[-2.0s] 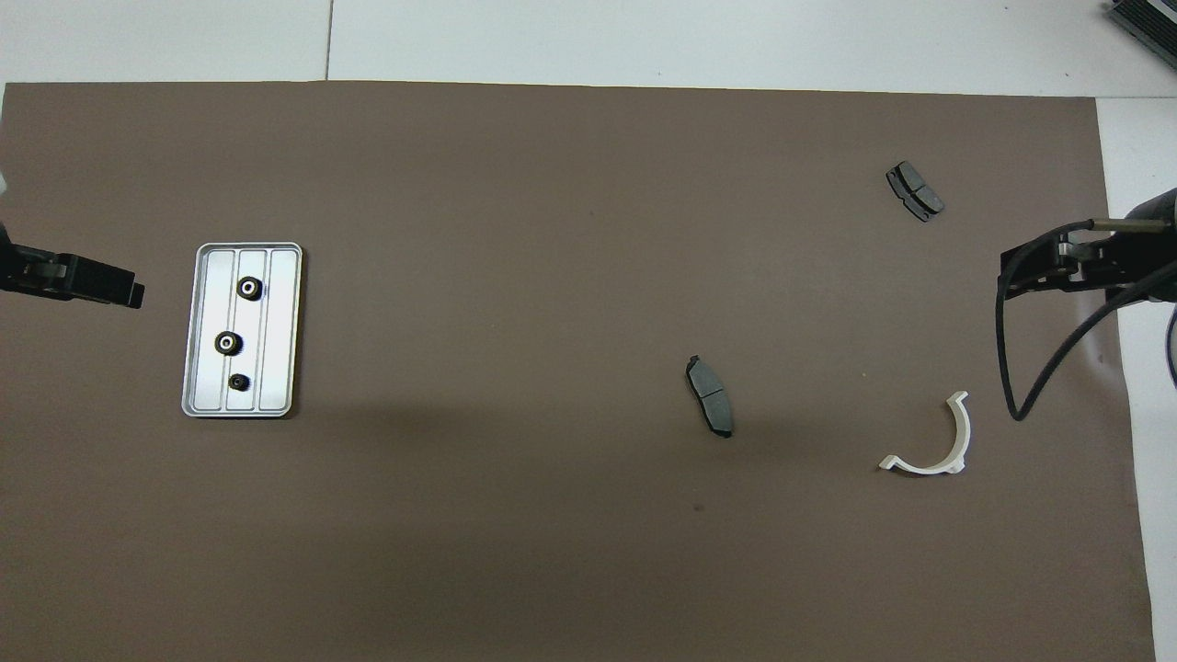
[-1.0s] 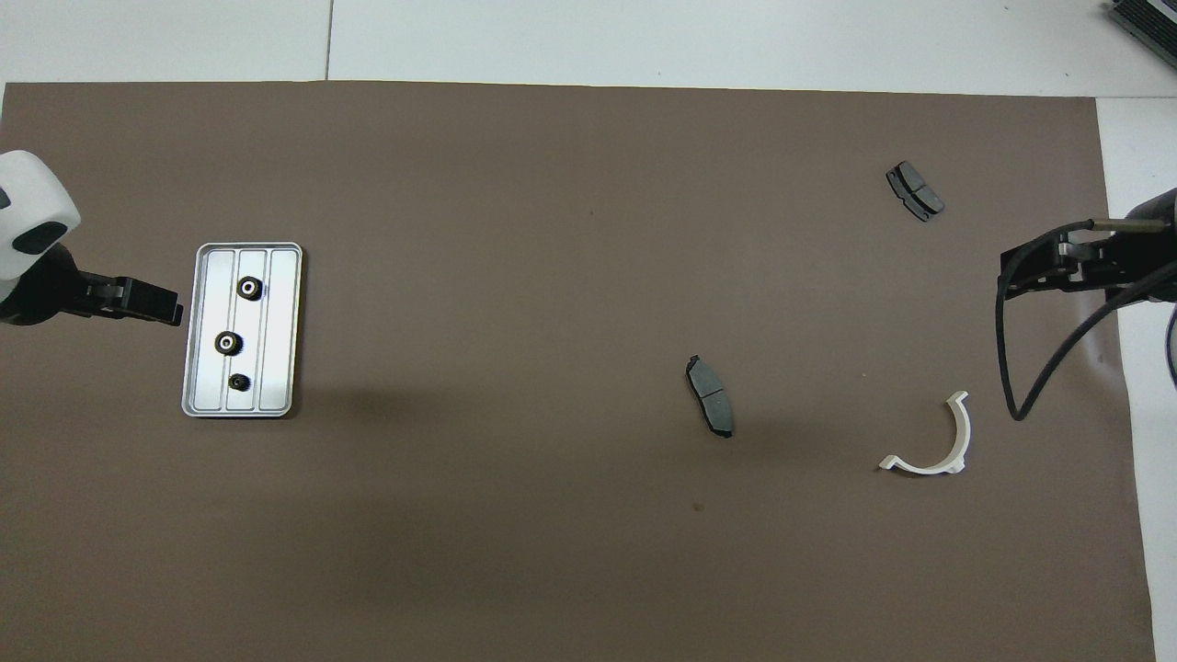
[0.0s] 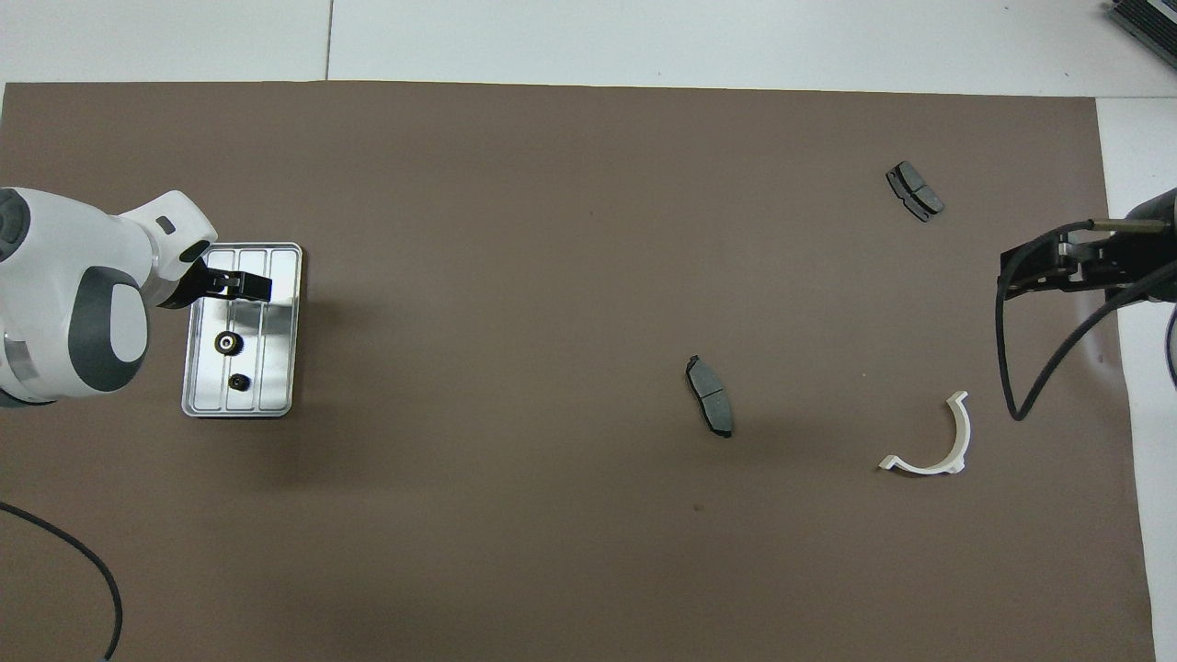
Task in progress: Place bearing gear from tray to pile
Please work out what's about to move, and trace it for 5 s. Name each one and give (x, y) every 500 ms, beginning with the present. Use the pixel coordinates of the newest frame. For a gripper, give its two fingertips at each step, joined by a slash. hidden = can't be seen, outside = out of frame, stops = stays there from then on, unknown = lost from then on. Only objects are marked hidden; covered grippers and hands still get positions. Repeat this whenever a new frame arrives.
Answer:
black bearing gear: (248, 287) (248, 287) (248, 287) (248, 287) (251, 286) (281, 275) (386, 272) (506, 285) (571, 321) (546, 332) (537, 336)
robot's left gripper: (262, 290)/(198, 287) (262, 283)/(203, 280) (263, 287)/(221, 285) (264, 289)/(228, 287) (258, 289)/(234, 288) (278, 281)/(254, 280) (380, 280)/(356, 285) (492, 299)/(469, 306) (556, 327)/(521, 336) (503, 282)/(442, 304) (355, 283)/(288, 293)
robot's right gripper: (1109, 295)/(1007, 287) (1109, 295)/(1007, 287) (1109, 295)/(1007, 287) (1109, 295)/(1007, 287) (1109, 295)/(1007, 287) (1109, 295)/(1007, 287) (1111, 295)/(1008, 287) (1115, 295)/(1012, 287) (1116, 293)/(1015, 283) (1026, 286)/(935, 282) (836, 277)/(758, 269)

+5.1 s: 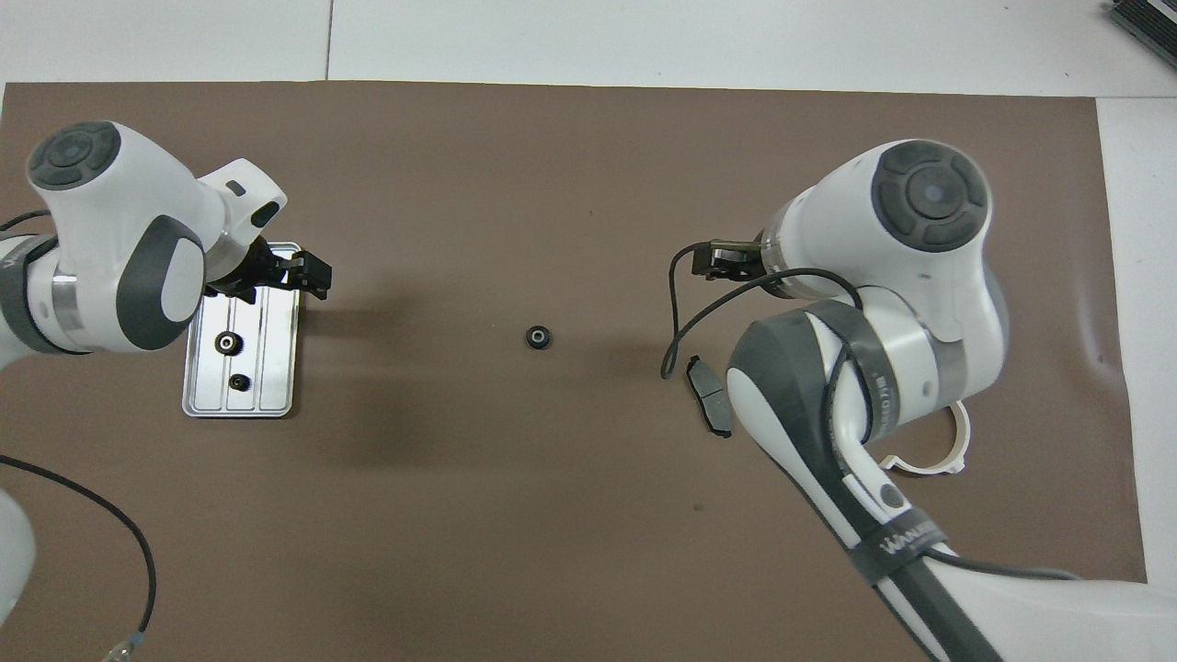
black bearing gear: (537, 336) (537, 336) (537, 336) hidden hidden hidden hidden hidden hidden (745, 267) (850, 277)
black bearing gear: (228, 342) (228, 342) (228, 342) (228, 342) (229, 340) (239, 324) (272, 310) (379, 311) (475, 318) (535, 342) (541, 359)
robot's left gripper: (317, 289)/(251, 294) (241, 306)/(180, 306) (254, 327)/(203, 328) (251, 334)/(212, 335) (243, 335)/(219, 336) (243, 330)/(219, 331) (278, 302)/(253, 306) (385, 308)/(361, 316) (475, 316)/(452, 325) (539, 344)/(516, 352) (558, 329)/(498, 352)
robot's right gripper: (785, 279)/(710, 271) (673, 299)/(602, 288) (594, 309)/(528, 297) (569, 319)/(504, 310) (573, 329)/(511, 321) (564, 334)/(521, 329) (558, 335)/(524, 330) (553, 332)/(530, 330) (632, 276)/(608, 272) (776, 279)/(752, 277) (878, 282)/(855, 281)

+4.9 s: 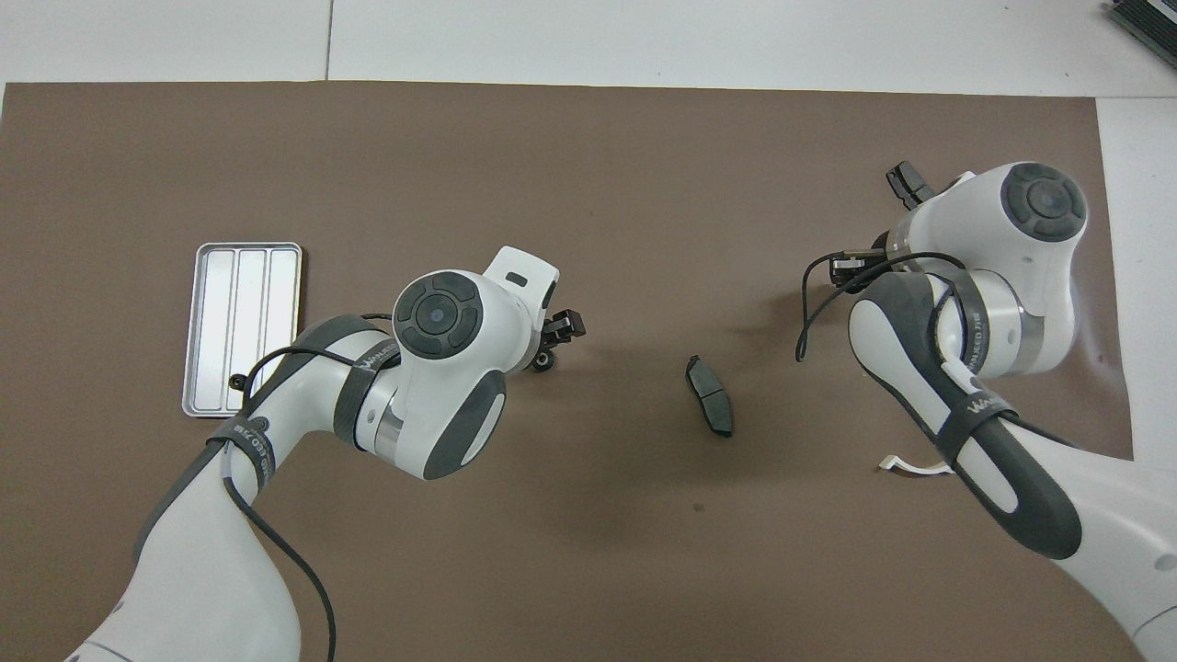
black bearing gear: (844, 272) (875, 297) hidden (875, 302) (875, 302) (875, 302) (875, 302) (875, 302) (875, 302) (875, 302) hidden
small black bearing gear: (239, 383) hidden (239, 383) (239, 383) (239, 383) (239, 383) (239, 383) (239, 383) (239, 378) (267, 357) (378, 344)
robot's left gripper: (562, 332)/(504, 354) (450, 306)/(387, 328) (301, 327)/(240, 334) (267, 360)/(213, 363) (264, 372)/(217, 373) (257, 371)/(217, 373) (253, 370)/(220, 372) (247, 371)/(227, 372) (246, 371)/(230, 371) (241, 340)/(224, 341) (362, 340)/(345, 344)
robot's right gripper: (864, 278)/(841, 278) (896, 295)/(865, 295) (873, 275)/(809, 272) (740, 284)/(675, 274) (640, 317)/(576, 307) (597, 341)/(534, 334) (574, 348)/(521, 345) (562, 360)/(524, 359) (561, 351)/(538, 350) (630, 326)/(606, 322) (758, 334)/(733, 332)

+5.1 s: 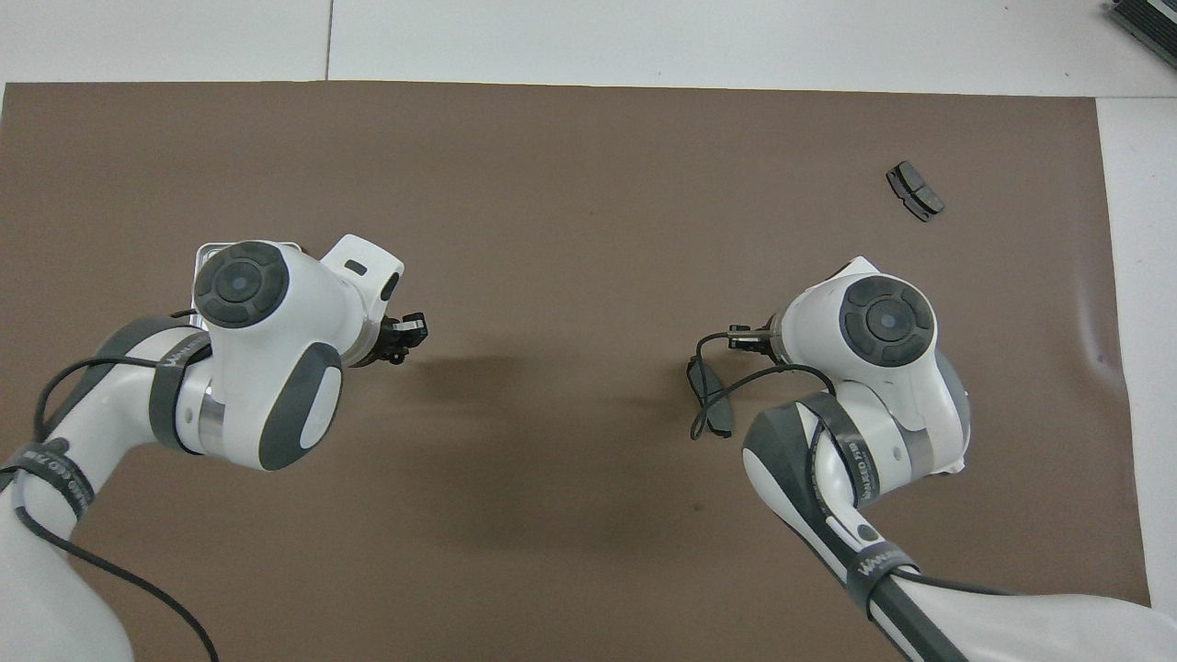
small black bearing gear: (410, 340) (533, 339) (548, 346) (541, 351) (541, 351) (541, 351) hidden hidden hidden hidden (765, 242)
robot's left gripper: (402, 344)/(385, 348) (527, 345)/(511, 351) (563, 333)/(503, 356) (404, 292)/(333, 314) (190, 289)/(108, 294) (107, 240)/(15, 238) (122, 264)/(28, 258) (143, 295)/(51, 287) (142, 300)/(50, 292) stops
robot's right gripper: (782, 343)/(757, 341) (834, 379)/(810, 380) (852, 381)/(805, 386) (805, 350)/(737, 350) (685, 331)/(617, 326) (600, 329)/(536, 325) (572, 341)/(524, 342) (565, 349)/(530, 350) (569, 336)/(553, 336) (697, 246)/(681, 244) (794, 254)/(779, 253)

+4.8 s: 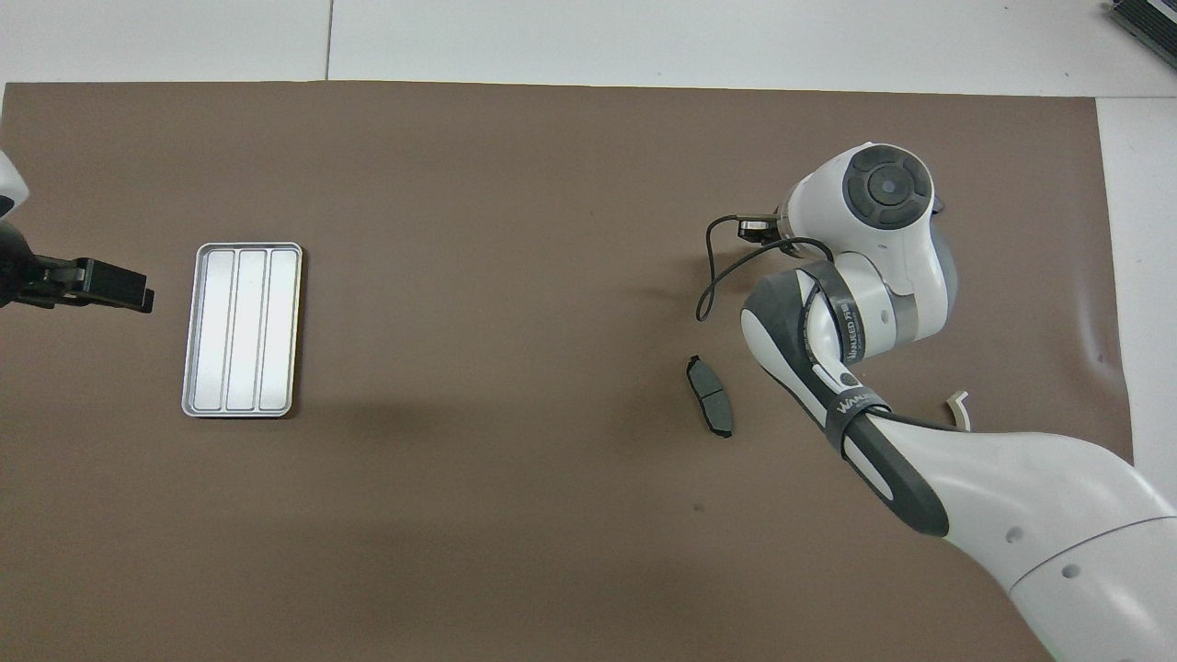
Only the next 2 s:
small black bearing gear: (756, 234) (780, 258) stops
robot's left gripper: (142, 299)/(49, 296) (151, 299)/(58, 295) (180, 299)/(87, 293) stops
robot's right gripper: (783, 238)/(767, 237) (815, 254)/(778, 252) (893, 243)/(821, 236) (980, 271)/(893, 260) (1107, 287)/(1006, 275)

